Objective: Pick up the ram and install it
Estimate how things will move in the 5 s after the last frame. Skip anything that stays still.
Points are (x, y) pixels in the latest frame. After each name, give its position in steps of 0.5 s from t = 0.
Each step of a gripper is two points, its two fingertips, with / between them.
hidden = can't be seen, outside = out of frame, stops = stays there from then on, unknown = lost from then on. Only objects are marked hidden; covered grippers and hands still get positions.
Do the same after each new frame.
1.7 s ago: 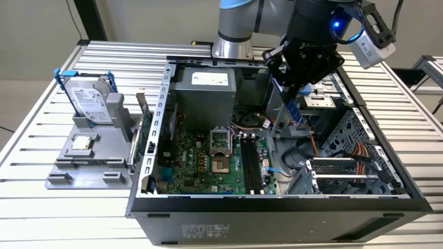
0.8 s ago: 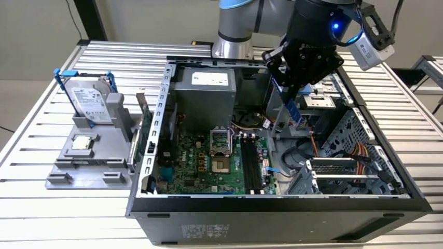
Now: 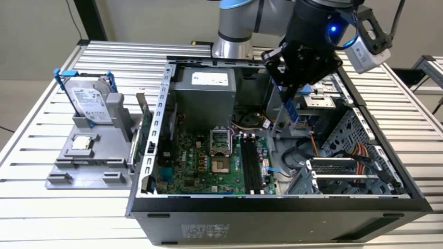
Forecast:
gripper: (285, 99)/(285, 99) (286, 99)/(286, 99) (285, 100)/(285, 100) (285, 101)/(285, 101) (286, 102)/(286, 102) (286, 103)/(286, 103) (286, 104)/(286, 104) (285, 106)/(285, 106) stops

